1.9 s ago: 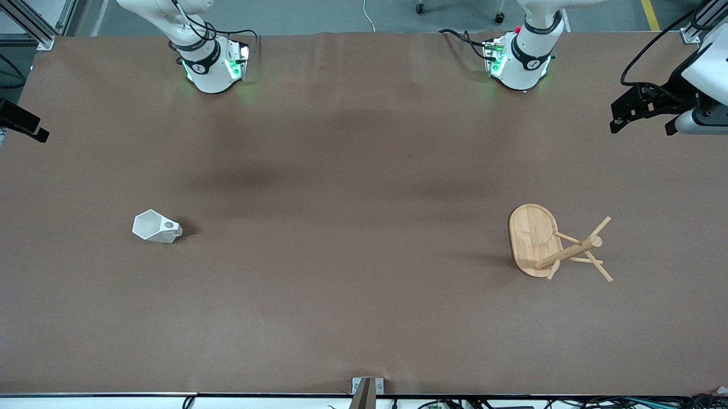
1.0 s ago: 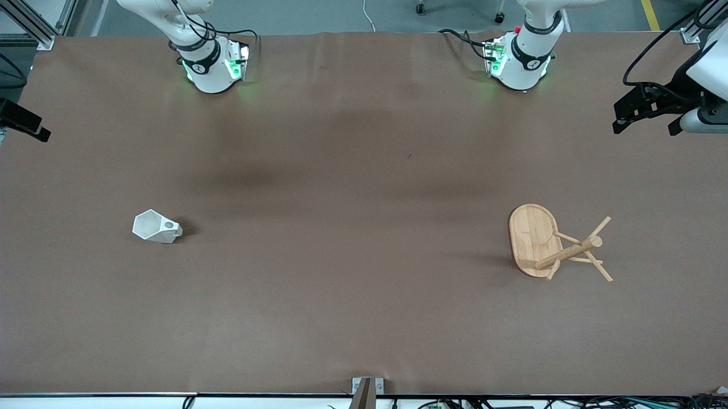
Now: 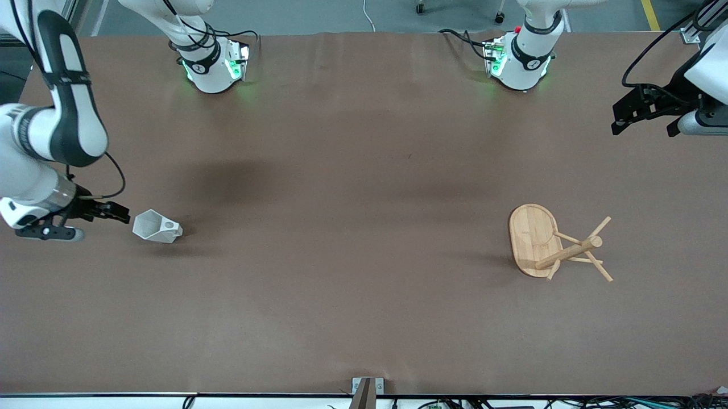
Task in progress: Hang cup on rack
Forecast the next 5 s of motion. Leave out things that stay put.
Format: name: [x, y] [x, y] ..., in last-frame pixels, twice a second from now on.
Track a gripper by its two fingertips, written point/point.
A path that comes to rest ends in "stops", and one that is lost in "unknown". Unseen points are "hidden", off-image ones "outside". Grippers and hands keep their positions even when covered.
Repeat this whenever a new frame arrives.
white faceted cup: [156, 227] [156, 227] [156, 228] [153, 229] [186, 214] [283, 191] [341, 153] [364, 140] [375, 137] stops
robot's left gripper: [616, 131]/[666, 133] [615, 131]/[666, 133] [615, 129]/[666, 130] [616, 129]/[666, 130] [615, 129]/[666, 130] [613, 130]/[662, 132] [564, 115]/[608, 129] [476, 80]/[510, 116] [428, 96]/[452, 138] [399, 102]/[416, 145] [383, 104]/[400, 144]
robot's right gripper: [90, 217]/[124, 219] [119, 221]/[147, 222] [138, 223]/[146, 224] [136, 227]/[138, 227] [170, 214]/[171, 214] [273, 192]/[274, 192] [340, 150]/[340, 150] [362, 138]/[362, 137] [367, 138]/[367, 137] stops

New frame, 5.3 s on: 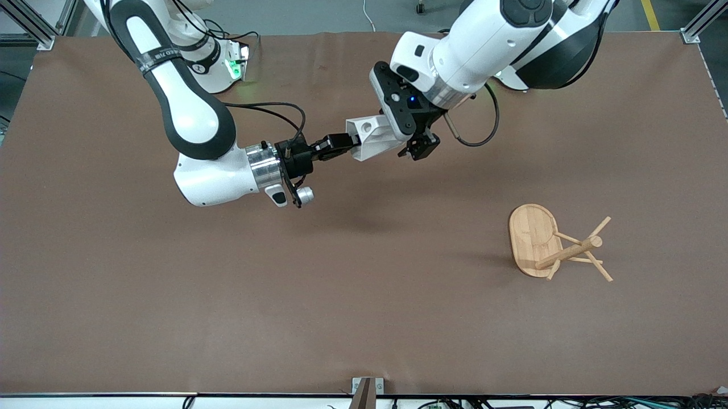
white faceted cup: [377, 136] [376, 137] [376, 138] [379, 142] [398, 159] [417, 177] [442, 194] [472, 213] [486, 230] [498, 233] [512, 231]
robot's left gripper: [385, 113]/[402, 152] [381, 115]/[398, 153] [380, 120]/[393, 149] [381, 123]/[394, 151] [382, 126]/[397, 153] [395, 145]/[421, 164] [435, 173]/[464, 186] [461, 187]/[491, 197] [476, 210]/[505, 218] [486, 216]/[514, 225] [506, 212]/[533, 220]
robot's right gripper: [367, 137]/[368, 136] [368, 137]/[369, 136] [367, 138]/[368, 138] [362, 141]/[367, 138] [293, 177]/[307, 175] [181, 203]/[208, 207] [68, 185]/[103, 194] [33, 138]/[75, 144] [2, 132]/[50, 137] [1, 132]/[51, 137] outside/[47, 139]

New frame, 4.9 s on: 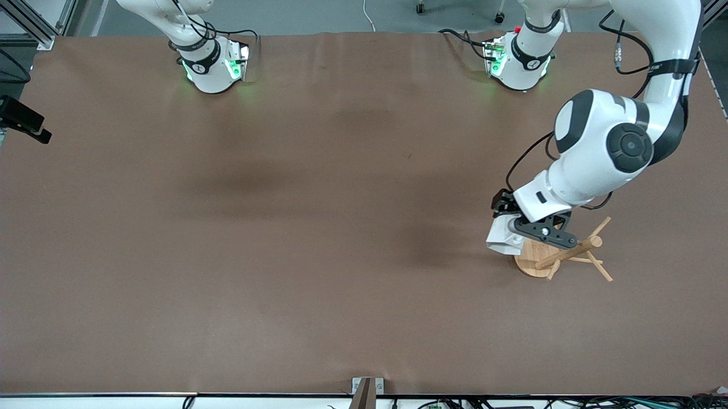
white faceted cup: [507, 233] [524, 226] [532, 229] [532, 233] [534, 235] [546, 238] [549, 243] [558, 248] [556, 245] stops
robot's left gripper: [497, 214]/[524, 223] [514, 208]/[541, 215] [522, 211]/[549, 218] [522, 215]/[549, 222] [524, 217]/[551, 223] [531, 221]/[556, 226] [533, 226]/[560, 232] [540, 225]/[575, 232] [560, 199]/[597, 207] [605, 169]/[652, 176] [624, 138]/[671, 140]

